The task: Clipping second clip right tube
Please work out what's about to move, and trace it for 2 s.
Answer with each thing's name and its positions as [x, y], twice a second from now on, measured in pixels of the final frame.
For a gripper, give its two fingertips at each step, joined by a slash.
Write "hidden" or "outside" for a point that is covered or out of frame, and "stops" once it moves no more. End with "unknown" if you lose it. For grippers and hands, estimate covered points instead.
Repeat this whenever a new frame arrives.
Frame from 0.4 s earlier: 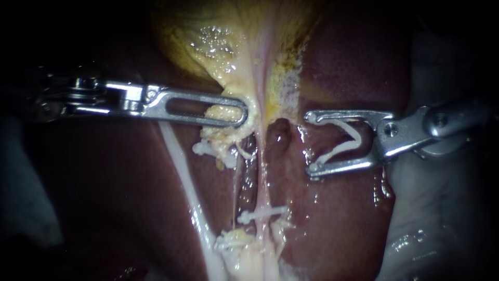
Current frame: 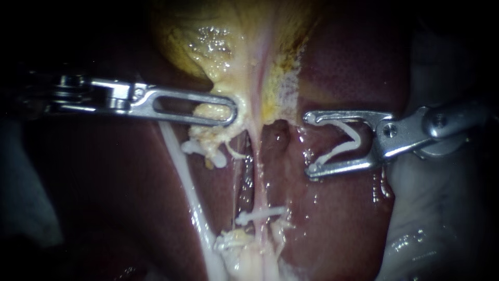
white surgical clip: [335, 144] [329, 151] [284, 179] [255, 200] [248, 216]
left gripper: [237, 110]/[235, 116] [211, 96]/[209, 103] [213, 97]/[211, 104] stops
right gripper: [305, 117]/[308, 174] [300, 126]/[302, 183] [259, 160]/[256, 205] [232, 185]/[230, 225] [223, 202]/[220, 240]

